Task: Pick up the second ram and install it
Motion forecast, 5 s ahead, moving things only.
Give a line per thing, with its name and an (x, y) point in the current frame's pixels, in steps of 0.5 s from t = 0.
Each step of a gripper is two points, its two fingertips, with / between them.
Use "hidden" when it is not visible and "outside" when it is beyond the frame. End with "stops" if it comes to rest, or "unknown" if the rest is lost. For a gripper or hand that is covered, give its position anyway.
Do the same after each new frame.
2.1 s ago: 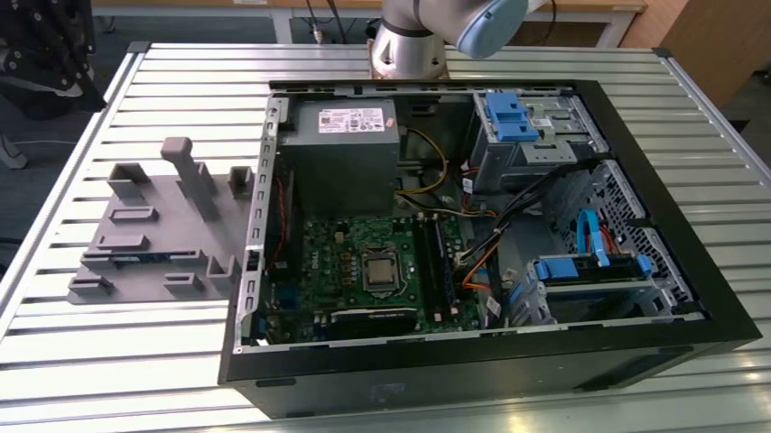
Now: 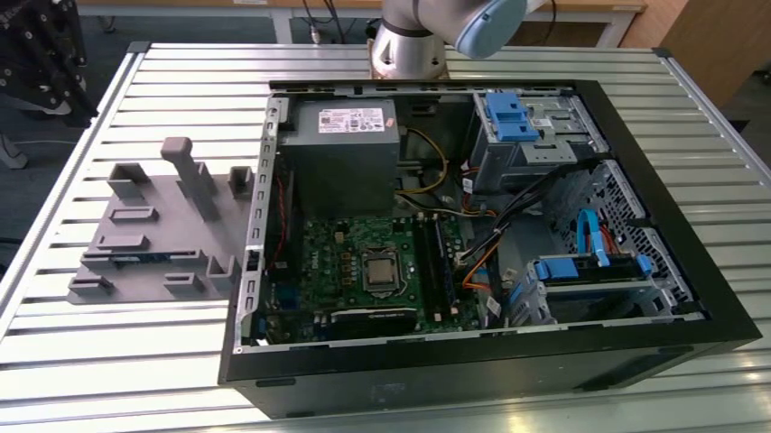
gripper: (90, 121)/(85, 130) (92, 125)/(86, 134) (94, 129)/(88, 139) (95, 131)/(89, 141) (95, 132)/(89, 141) (92, 134)/(86, 143) (87, 138)/(81, 147) (84, 143)/(78, 153) (84, 149)/(78, 158) (86, 153)/(80, 163) (88, 158)/(82, 168)

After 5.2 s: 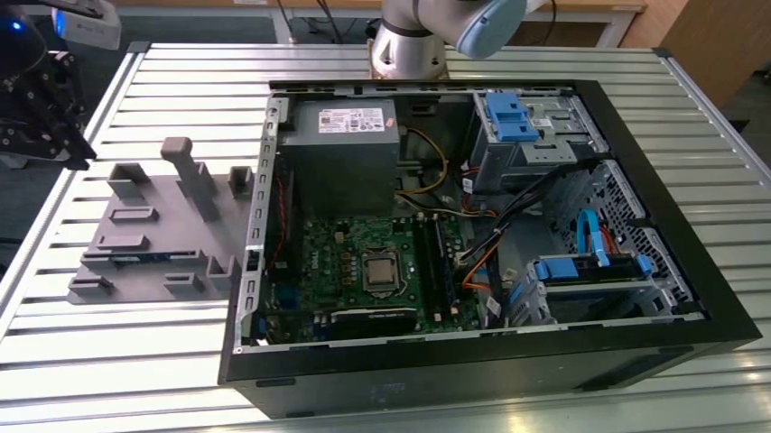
gripper: (89, 160)/(83, 170) (91, 165)/(85, 174) (93, 168)/(87, 178) (94, 172)/(89, 182) (95, 176)/(90, 185) (97, 181)/(92, 190) (98, 182)/(92, 192) (97, 183)/(92, 193) (96, 185)/(91, 195) (96, 189)/(90, 199) (95, 192)/(89, 202)

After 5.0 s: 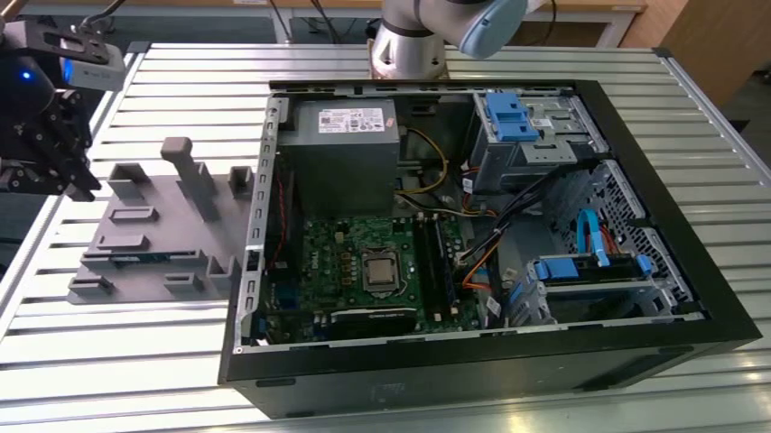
gripper: (95, 192)/(89, 202) (95, 193)/(90, 204) (98, 193)/(90, 208) (101, 197)/(93, 212) (103, 200)/(95, 216) (103, 202)/(95, 218) (104, 204)/(96, 220) (106, 208)/(98, 223) (108, 210)/(100, 225) (110, 213)/(102, 228) (111, 217)/(104, 233)

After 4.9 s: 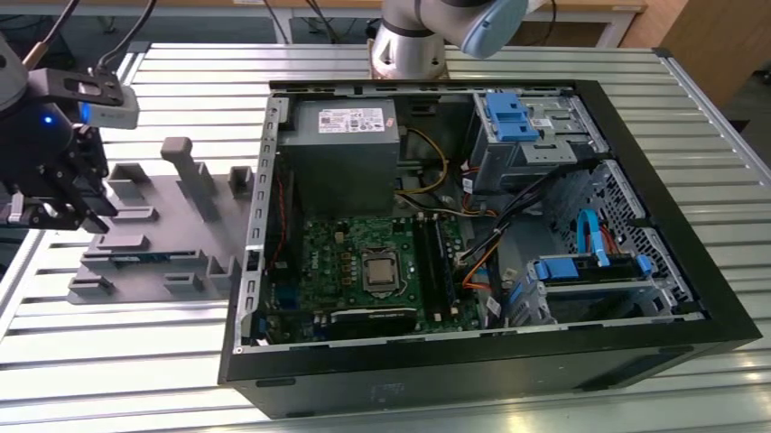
gripper: (111, 217)/(103, 232) (113, 221)/(105, 237) (115, 224)/(107, 239) (117, 226)/(109, 241) (119, 227)/(111, 242) (120, 229)/(113, 244) (122, 231)/(115, 246) (123, 232)/(115, 247) (123, 233)/(116, 248) (125, 236)/(118, 251) (127, 239)/(120, 254)

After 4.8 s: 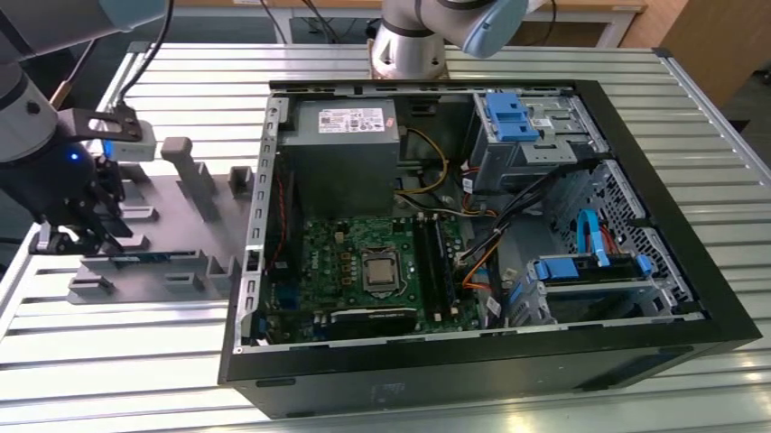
gripper: (126, 238)/(119, 253) (128, 240)/(121, 255) (130, 242)/(123, 257) (131, 244)/(124, 259) (132, 245)/(125, 260) (133, 247)/(127, 261) (135, 248)/(128, 263) (135, 249)/(129, 264) (138, 250)/(132, 264) (140, 251)/(134, 265) (143, 254)/(138, 265)

